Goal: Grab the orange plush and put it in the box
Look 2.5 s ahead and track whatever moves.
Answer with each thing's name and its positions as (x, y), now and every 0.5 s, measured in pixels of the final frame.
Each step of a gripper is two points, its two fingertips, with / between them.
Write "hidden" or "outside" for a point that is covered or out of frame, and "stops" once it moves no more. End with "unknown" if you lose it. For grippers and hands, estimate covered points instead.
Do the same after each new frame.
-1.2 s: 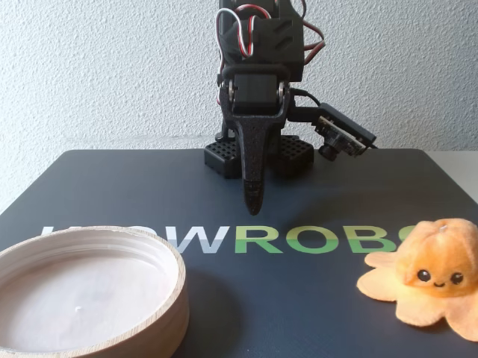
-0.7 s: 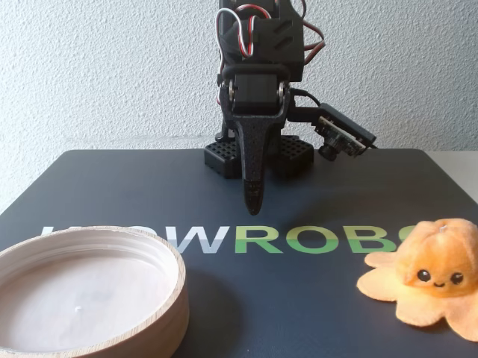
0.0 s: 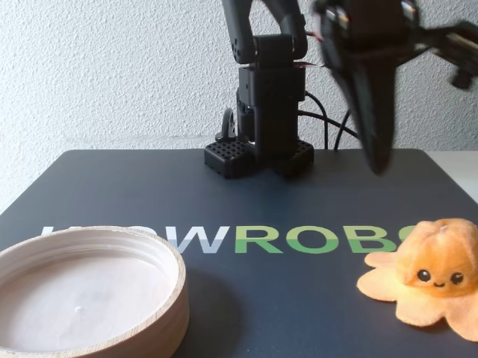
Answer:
orange octopus plush: (432, 277) (424, 278) (214, 221) (76, 232) (73, 296) (73, 296)
black robot gripper: (379, 175)/(377, 171) (434, 258)/(420, 240) (196, 233)/(205, 220) (109, 138)/(127, 170) (193, 63)/(204, 152) (245, 58)/(247, 160)

